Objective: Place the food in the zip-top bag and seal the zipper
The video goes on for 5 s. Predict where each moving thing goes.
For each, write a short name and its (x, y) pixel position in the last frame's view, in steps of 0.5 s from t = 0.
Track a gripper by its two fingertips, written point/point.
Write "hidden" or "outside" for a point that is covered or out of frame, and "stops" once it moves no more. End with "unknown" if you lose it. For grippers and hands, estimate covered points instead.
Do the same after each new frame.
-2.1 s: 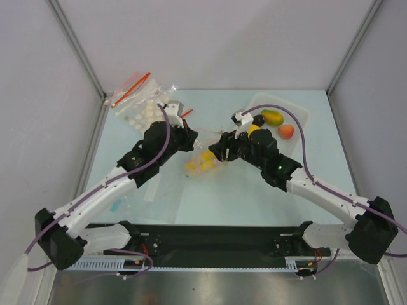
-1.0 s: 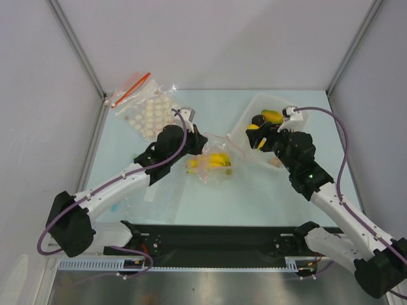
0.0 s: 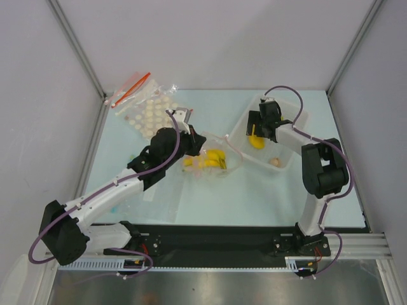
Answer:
yellow lemon: (256, 140) (256, 143) (241, 134) (219, 144) (209, 165) (206, 168) stops
dark purple fruit: hidden hidden (258, 121) (258, 121) (258, 121) (258, 121) (258, 121) (258, 121) (258, 121) (258, 117) (231, 134)
robot's right gripper: (249, 131)/(266, 133) (250, 137)/(262, 138) (239, 132)/(251, 130) (214, 155)/(225, 146) (208, 158)/(225, 145) (256, 126)/(275, 129) (258, 117)/(275, 124) (253, 113)/(270, 120) (256, 118)/(265, 123) (255, 113)/(266, 117) (225, 135)/(236, 132)

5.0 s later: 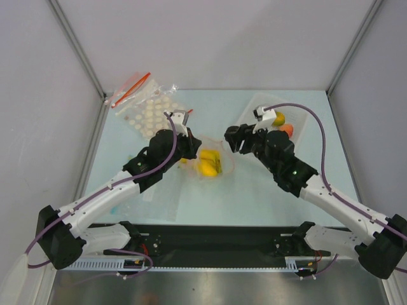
dark purple fruit: (232, 133) (213, 148) (211, 166) (211, 173) stops
orange-red peach: (286, 131) (286, 131) (286, 131) hidden hidden hidden hidden (286, 132) hidden (242, 126) (224, 140)
robot's right gripper: (227, 133)/(238, 130) (206, 151)/(217, 143) (202, 154)/(220, 141) (225, 134)/(243, 128) (265, 116)/(282, 121) (272, 124)/(289, 133) (275, 118)/(292, 126) (280, 128)/(295, 135) (272, 130)/(284, 135) (254, 117)/(268, 120) (219, 146)/(231, 138)

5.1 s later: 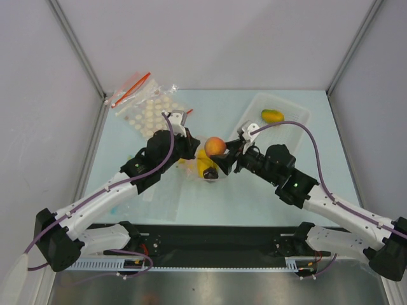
orange-red peach: (215, 147) (208, 162) (207, 171) stops
yellow-green mango: (272, 116) (272, 116) (272, 116) (272, 116) (272, 116) (272, 116) (272, 116) (265, 122) (258, 131) (262, 129) (265, 127)
robot's right gripper: (212, 155)/(222, 144) (204, 164)/(213, 151) (201, 164)/(215, 147) (242, 128)/(259, 126) (268, 117)/(286, 126) (270, 113)/(285, 124) (270, 111)/(284, 124) (273, 113)/(284, 122) (264, 110)/(274, 114) (254, 120)/(273, 126) (257, 110)/(275, 118)

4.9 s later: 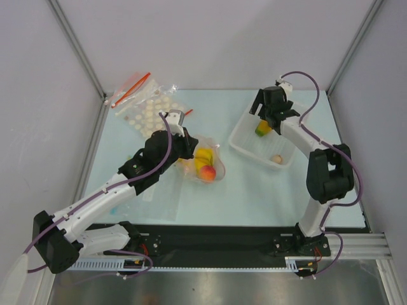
clear zip-top bag with pink zipper: (201, 158) (201, 158) (201, 158) (201, 158) (199, 158) (197, 158) stops
yellow banana bunch: (195, 159) (195, 159) (195, 159) (195, 159) (194, 159) (190, 158) (185, 159) (182, 161) stops
yellow lemon: (201, 166) (201, 166) (201, 166) (201, 166) (199, 166) (194, 165) (182, 166) (181, 169) stops
yellow-green mango: (265, 127) (267, 127) (270, 126) (253, 115) (215, 141) (198, 151) (197, 152) (198, 154) (198, 156) stops
robot's right gripper: (256, 109)/(275, 117) (264, 121)/(279, 131) (265, 127)/(275, 134) (246, 114)/(259, 117) (210, 151)/(221, 145) (195, 164)/(205, 155) (197, 163)/(208, 156) (195, 164)/(210, 154) (199, 159)/(214, 149) (243, 131)/(261, 133) (270, 145)/(286, 156)

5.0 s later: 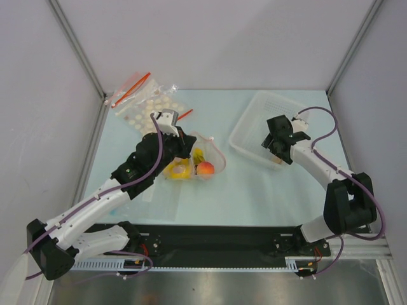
small beige garlic bulb: (277, 159) (277, 161) (274, 156) (256, 141) (215, 159) (202, 158) stops
translucent white plastic basket: (270, 129) (272, 132) (272, 132) (272, 132) (272, 132) (272, 132) (272, 132) (272, 132) (275, 133) (280, 131) (288, 130)
robot's left gripper: (195, 137)/(195, 137) (195, 138)/(195, 138) (195, 138)/(195, 138) (196, 138)/(196, 138) (202, 143)/(202, 143) (203, 143)/(203, 143) (195, 140)/(195, 140) stops
robot's right gripper: (270, 146)/(286, 157) (269, 154)/(283, 164) (275, 152)/(278, 154) (260, 141)/(263, 142) (218, 159)/(220, 157) (207, 165)/(222, 153) (240, 136)/(260, 137) (238, 124)/(258, 131) (237, 133)/(251, 137) (250, 140)/(253, 140) (253, 136)/(269, 137)

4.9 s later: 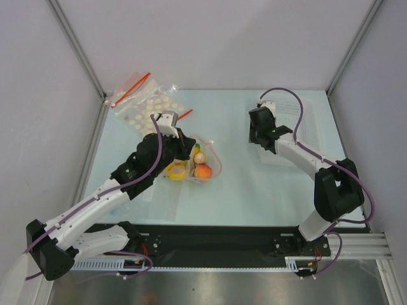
clear zip-top bag with pink zipper: (193, 158) (193, 158) (193, 158) (190, 157) (188, 157) (188, 157) (215, 155) (228, 169) (225, 175) stops
yellow banana bunch: (179, 163) (179, 163) (179, 163) (177, 162) (176, 162) (176, 162) (216, 170) (233, 185) (229, 188) stops
yellow lemon: (177, 172) (177, 172) (177, 172) (174, 172) (173, 172) (172, 172) (218, 177) (241, 186) (236, 195) (230, 198) (231, 198)
dark purple fruit: (198, 170) (198, 170) (198, 170) (195, 169) (193, 168) (192, 168) (222, 163) (231, 167) (235, 171) stops
orange-red peach: (203, 172) (203, 172) (203, 172) (200, 170) (198, 170) (197, 170) (218, 170) (230, 181) (224, 186) (218, 189) (221, 188)
yellow-green mango: (195, 153) (195, 153) (195, 153) (191, 152) (189, 151) (189, 151) (213, 152) (221, 169) (221, 172) stops
small beige garlic bulb: (200, 158) (200, 158) (200, 158) (197, 157) (195, 156) (195, 156) (213, 157) (223, 169) (228, 176) (229, 180) (230, 180)
robot's left gripper: (195, 140)/(195, 140) (195, 140)/(195, 140) (195, 140)/(195, 140) (187, 136)/(187, 136) (185, 136)/(185, 136) (185, 136)/(185, 136) (209, 145)/(209, 145) (220, 154)/(220, 154) (216, 150)/(216, 150) (204, 146)/(216, 151) (203, 145)/(219, 154)
robot's right gripper: (255, 137)/(264, 137) (229, 142)/(243, 138) (217, 150)/(228, 144) (213, 160)/(221, 156) (215, 154)/(224, 151) (211, 163)/(212, 163) (223, 138)/(223, 138) (219, 143)/(219, 143) (219, 147)/(219, 147) stops

